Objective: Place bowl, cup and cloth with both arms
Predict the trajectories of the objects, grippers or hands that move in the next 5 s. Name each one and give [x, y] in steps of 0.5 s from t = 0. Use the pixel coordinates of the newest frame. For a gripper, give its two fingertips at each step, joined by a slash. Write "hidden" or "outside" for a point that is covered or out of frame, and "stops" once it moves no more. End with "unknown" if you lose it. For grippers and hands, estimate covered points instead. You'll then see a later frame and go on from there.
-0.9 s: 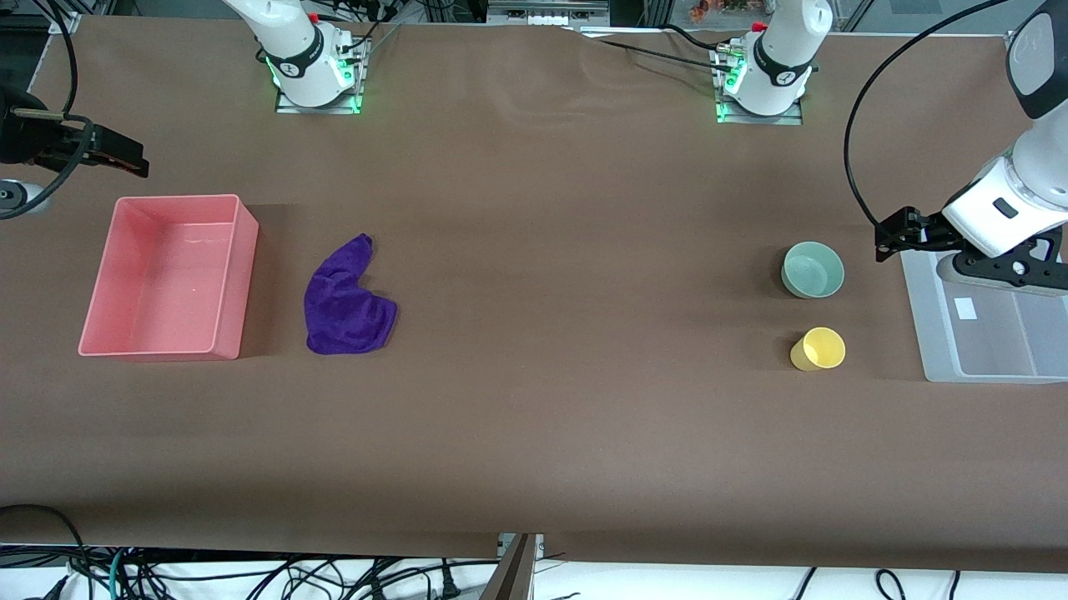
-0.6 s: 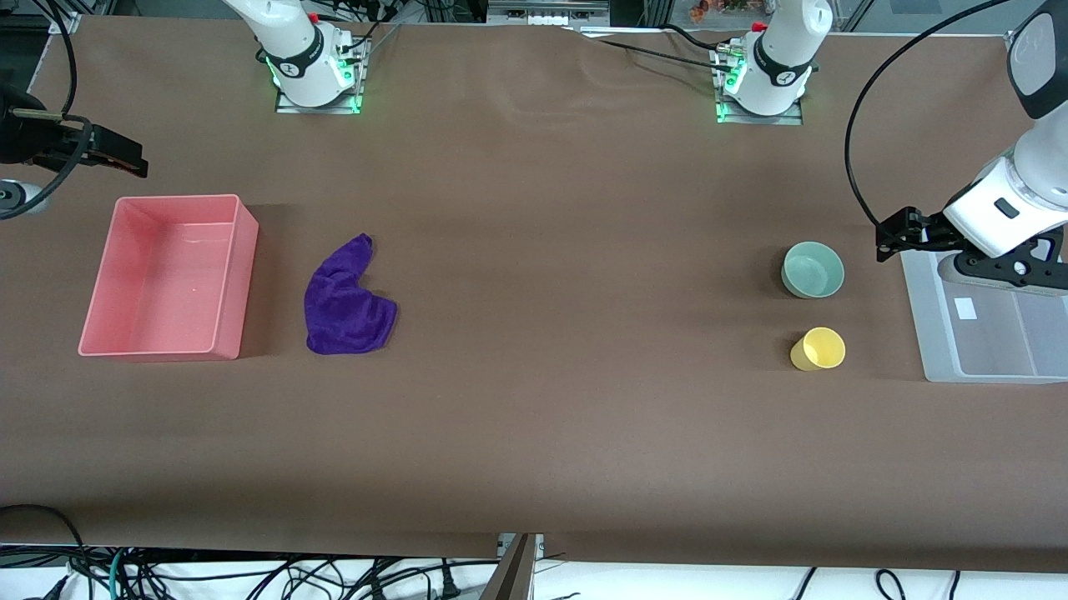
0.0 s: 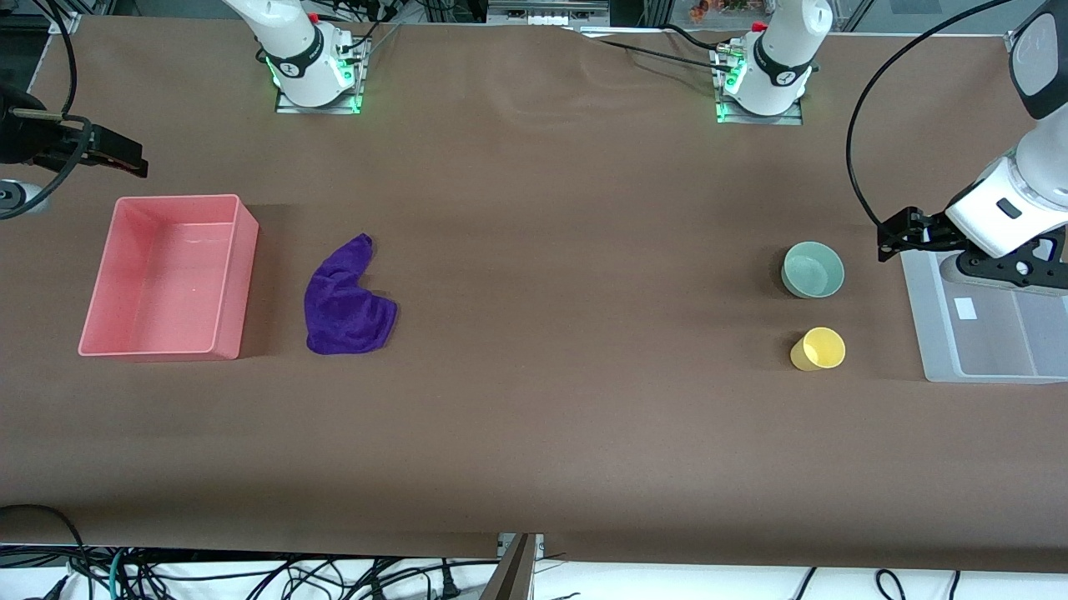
purple cloth: [347, 302] [347, 302] [347, 302] [347, 302] [347, 302] [347, 302] [347, 302] [347, 302] [318, 291] [223, 254] [176, 244]
green bowl: [813, 270] [813, 270] [813, 270] [813, 270] [813, 270] [813, 270] [812, 268] [810, 266] [843, 266] [946, 260] [994, 267]
robot's left gripper: [883, 255]/[950, 264] [883, 255]/[950, 264] [883, 255]/[950, 264] [883, 255]/[950, 264] [870, 244]/[933, 255] [879, 276]/[934, 292] [827, 267]/[868, 287] [821, 272]/[834, 281] [854, 284]/[855, 284] [985, 275]/[987, 276] [1022, 287]/[1023, 288]
robot's right gripper: [69, 167]/[142, 169] [69, 167]/[142, 169] [69, 167]/[142, 169] [68, 166]/[140, 170] [80, 180]/[151, 183] [201, 270]/[256, 267] [268, 286]/[314, 283] [319, 286]/[359, 286] [335, 288]/[349, 289] [246, 255]/[250, 255] [95, 204]/[98, 204]

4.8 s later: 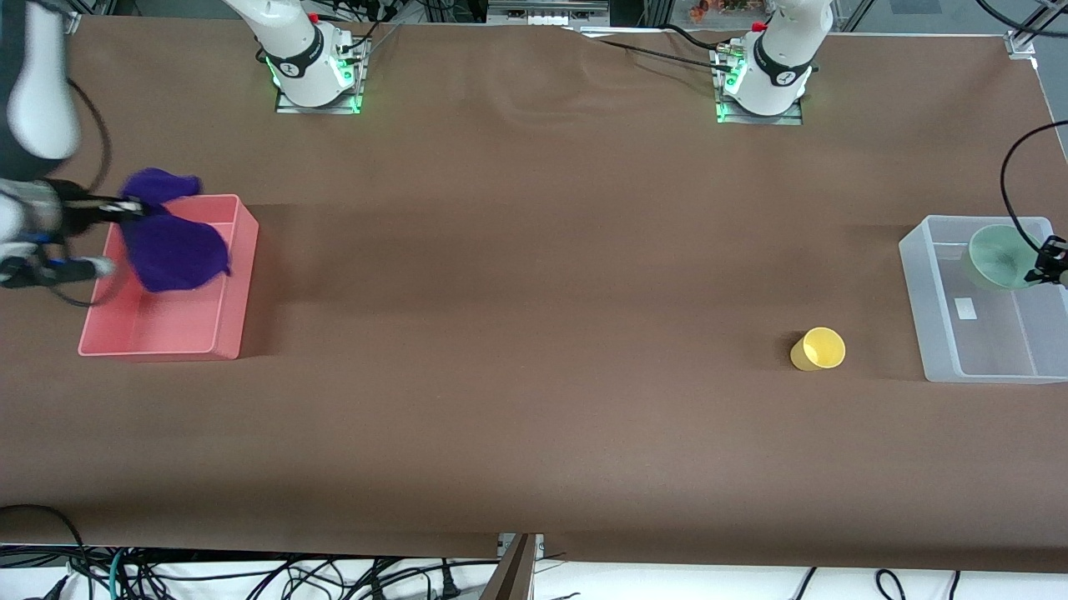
purple cloth: [172, 235] [181, 254] [189, 270] stops
green bowl: [1001, 257] [986, 279] [973, 298] [973, 298] hidden hidden hidden hidden [973, 298] stops
yellow cup: [818, 348] [818, 348] [818, 348] [818, 348] [818, 348] [818, 348] [833, 343] [910, 315] [1023, 272] [985, 299] [990, 302]
robot's left gripper: [1029, 277]/[1030, 278] [1009, 302]/[1010, 304] [1011, 300]/[1035, 316] [979, 299]/[1027, 328] [851, 334]/[898, 353] [818, 347]/[845, 358] [834, 354]/[836, 355] [941, 310]/[944, 311] [1042, 284]/[1044, 285] [1009, 300]/[1020, 307] [1005, 292]/[1047, 321]
robot's right gripper: [135, 211]/[139, 210] [112, 224]/[117, 224] [80, 224]/[119, 217] [62, 172]/[127, 154] [22, 186]/[97, 172] [43, 180]/[116, 175] stops

